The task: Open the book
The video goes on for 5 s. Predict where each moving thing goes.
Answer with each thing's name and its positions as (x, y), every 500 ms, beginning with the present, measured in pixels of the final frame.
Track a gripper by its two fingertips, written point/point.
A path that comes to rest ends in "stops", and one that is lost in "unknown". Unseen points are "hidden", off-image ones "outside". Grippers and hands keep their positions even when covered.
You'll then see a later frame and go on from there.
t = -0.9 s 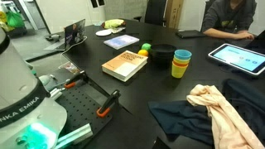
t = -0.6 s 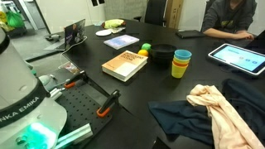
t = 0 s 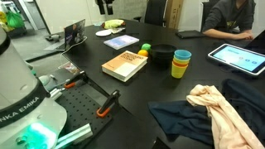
thick book with orange and white cover: (125, 65) (125, 65) (125, 65) (125, 65) (125, 65) (125, 65) (124, 65) (124, 65) (124, 64) (123, 62) (121, 57)
gripper: (112, 14)/(104, 14) (131, 40)/(122, 34) (135, 58)/(126, 51) (135, 68)/(127, 59) (134, 72)/(126, 63) (131, 74)/(124, 64) (131, 72)/(123, 62) (129, 68)/(122, 57) (124, 60)/(116, 49) (120, 55)/(110, 46) (113, 47)/(102, 40)

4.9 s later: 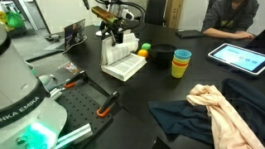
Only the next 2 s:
thick book with orange and white cover: (122, 57) (119, 56) (117, 57) (116, 59) (117, 62)
gripper: (114, 48)/(103, 40) (110, 43)/(99, 40) (104, 40)/(94, 38) (96, 44)/(86, 40) (97, 43)/(89, 38)

